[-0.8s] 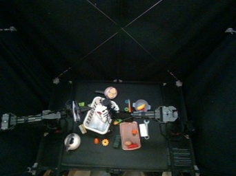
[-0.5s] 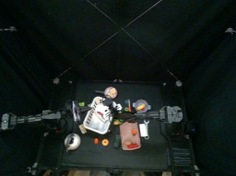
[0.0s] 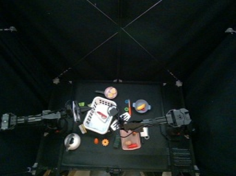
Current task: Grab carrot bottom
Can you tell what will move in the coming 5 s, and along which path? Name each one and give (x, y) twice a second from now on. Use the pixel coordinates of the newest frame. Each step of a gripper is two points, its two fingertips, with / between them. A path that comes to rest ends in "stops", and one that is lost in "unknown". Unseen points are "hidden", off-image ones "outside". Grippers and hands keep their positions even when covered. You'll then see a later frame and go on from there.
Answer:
robot's left gripper: (90, 108)/(90, 108) (90, 108)/(90, 108) (91, 109)/(91, 109) (94, 125)/(91, 133) (96, 139)/(93, 147) (97, 127)/(99, 136) (95, 135)/(101, 142) (93, 139)/(100, 144) (94, 140)/(101, 143) stops
robot's right gripper: (114, 120)/(118, 116) (124, 122)/(129, 119) (130, 123)/(135, 120) (133, 125)/(136, 122) (133, 126)/(137, 122) (135, 127)/(138, 123) stops

